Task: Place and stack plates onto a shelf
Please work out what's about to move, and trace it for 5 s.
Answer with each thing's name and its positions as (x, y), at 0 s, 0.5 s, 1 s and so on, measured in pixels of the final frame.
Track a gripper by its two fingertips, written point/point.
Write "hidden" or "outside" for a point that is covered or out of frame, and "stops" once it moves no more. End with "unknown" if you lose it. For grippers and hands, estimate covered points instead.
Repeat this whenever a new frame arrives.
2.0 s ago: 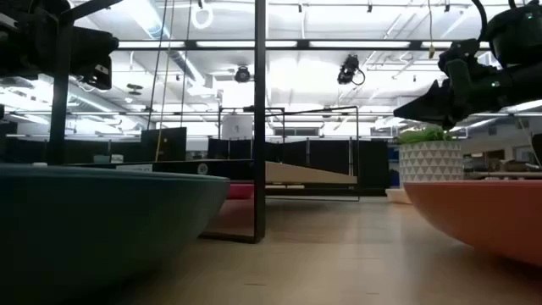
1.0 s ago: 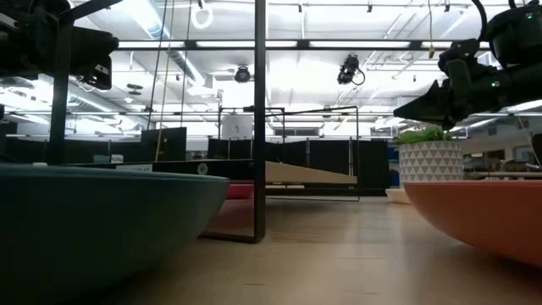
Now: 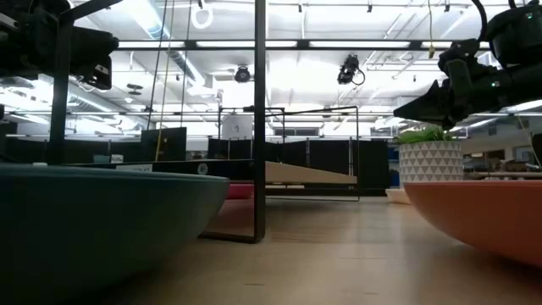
robot's left gripper: (116, 42)/(111, 39) (113, 7)/(108, 3) (112, 0)/outside outside (123, 15)/(119, 10) (130, 23)/(127, 19) (131, 25)/(128, 20) (131, 26)/(128, 21) (131, 27)/(128, 23) stops
robot's right gripper: (392, 114)/(392, 114) (392, 110)/(392, 111) (383, 79)/(383, 80) (378, 94)/(377, 95) (404, 98)/(401, 99) (428, 100)/(412, 100) (463, 125)/(437, 125) (470, 176)/(439, 169) (425, 171)/(404, 168) outside/(517, 156) outside

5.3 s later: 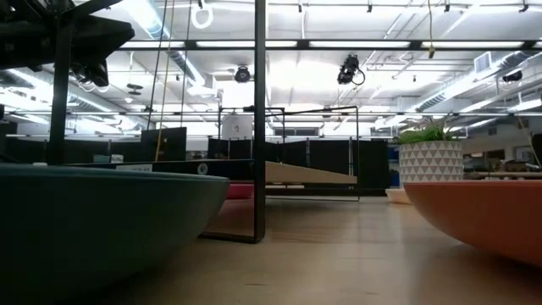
beige plate: hidden hidden hidden (385, 129) (307, 138) (293, 150) (285, 159) (290, 162) (294, 166) stops
robot's right gripper: outside outside outside (443, 139)/(439, 137) (337, 147)/(335, 146) (315, 144)/(314, 144) (336, 168)/(333, 167) (350, 162)/(339, 156) (401, 157)/(391, 153) (436, 178)/(429, 172) (459, 199)/(456, 196)

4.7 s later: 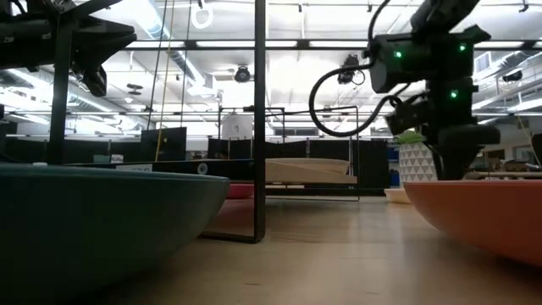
peach plate: (430, 196) (437, 196) (403, 141) (363, 143) (323, 144) (292, 147) (293, 157) (294, 163) stops
robot's left gripper: (135, 36)/(133, 30) (135, 36)/(133, 30) (135, 36)/(133, 30) (135, 36)/(133, 30) (135, 36)/(133, 31) (136, 42)/(134, 37) (136, 42)/(134, 37) (136, 42)/(134, 37) (137, 41)/(135, 36) (154, 95)/(156, 92) (155, 129)/(156, 127)
robot's right gripper: (449, 189)/(444, 184) (465, 198)/(465, 198) (422, 131)/(422, 131) (349, 118)/(348, 118) (314, 129)/(312, 129) (315, 132)/(313, 132) (334, 119)/(331, 120) (383, 130)/(379, 131) (407, 134)/(403, 133) (394, 129)/(391, 128) (406, 146)/(402, 145)

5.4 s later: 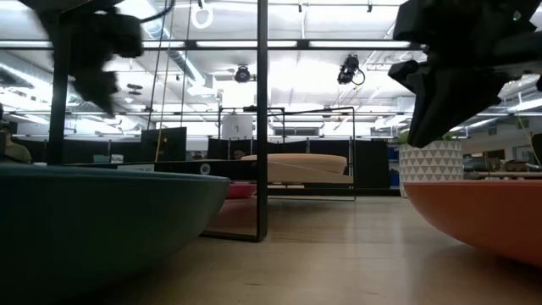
blue plate: hidden hidden hidden hidden hidden (80, 90) (135, 62) (190, 34) (245, 7) (204, 34) (163, 61)
black metal shelf: (158, 144) (158, 144) (158, 144) (158, 144) (159, 144) (161, 144) (165, 144) (169, 145) stops
robot's left gripper: (108, 117)/(104, 110) (11, 125)/outside (40, 164)/(13, 175) (36, 185)/(19, 195) (15, 178)/(13, 179) (7, 59)/(5, 58) outside outside outside outside outside
robot's right gripper: (415, 146)/(411, 144) (407, 129)/(403, 129) (402, 124)/(398, 124) (399, 121)/(395, 121) (403, 120)/(398, 120) (404, 111)/(400, 111) (390, 81)/(386, 81) (364, 60)/(357, 60) outside outside/(355, 2) (358, 16)/(354, 23)

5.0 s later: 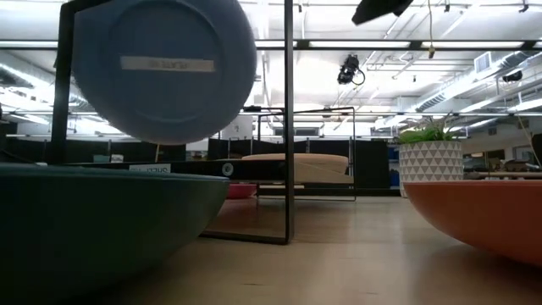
blue plate: (163, 61) (198, 74) (220, 83) (223, 86) (229, 110) (191, 118) (216, 123) (220, 130) (235, 140) (252, 141) (256, 141)
robot's left gripper: outside (153, 27)/(150, 26) (158, 52)/(155, 51) (158, 55)/(155, 54) (170, 62)/(158, 58) (191, 14)/(173, 4) (165, 5)/(154, 0) (119, 9)/(110, 3) (113, 5)/outside (132, 31)/(128, 25) (143, 108)/(144, 106)
robot's right gripper: (358, 16)/(354, 23) (351, 18)/(347, 23) (346, 6)/(343, 14) (350, 4)/(346, 13) (353, 3)/(349, 13) (356, 3)/(352, 13) (329, 56)/(324, 61) (270, 47)/(265, 55) (255, 145)/(250, 144) (271, 101)/(268, 102) (304, 89)/(298, 91)

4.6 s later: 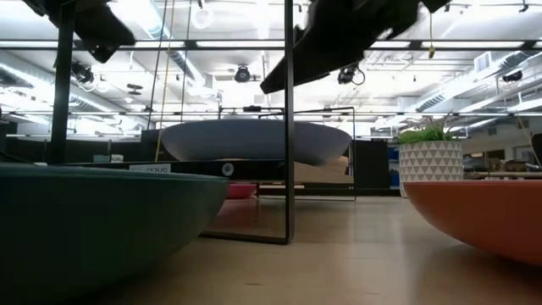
light orange plate: hidden hidden hidden hidden hidden (114, 168) (140, 149) (187, 126) (247, 107) (278, 117) (286, 130)
robot's left gripper: (136, 44)/(133, 39) (139, 125)/(140, 123) (128, 164)/(132, 163) (140, 172)/(145, 175) (133, 192)/(134, 195) (119, 185)/(119, 185) (136, 129)/(136, 129) (136, 113)/(134, 113) (209, 95)/(208, 95) (233, 141)/(232, 141) (243, 138)/(240, 140)
robot's right gripper: (269, 86)/(264, 90) (319, 77)/(314, 79) (352, 73)/(345, 75) (342, 60)/(335, 63) (341, 58)/(334, 62) (342, 56)/(335, 60) (342, 57)/(335, 61) (360, 31)/(353, 37) (365, 26)/(358, 33) stops

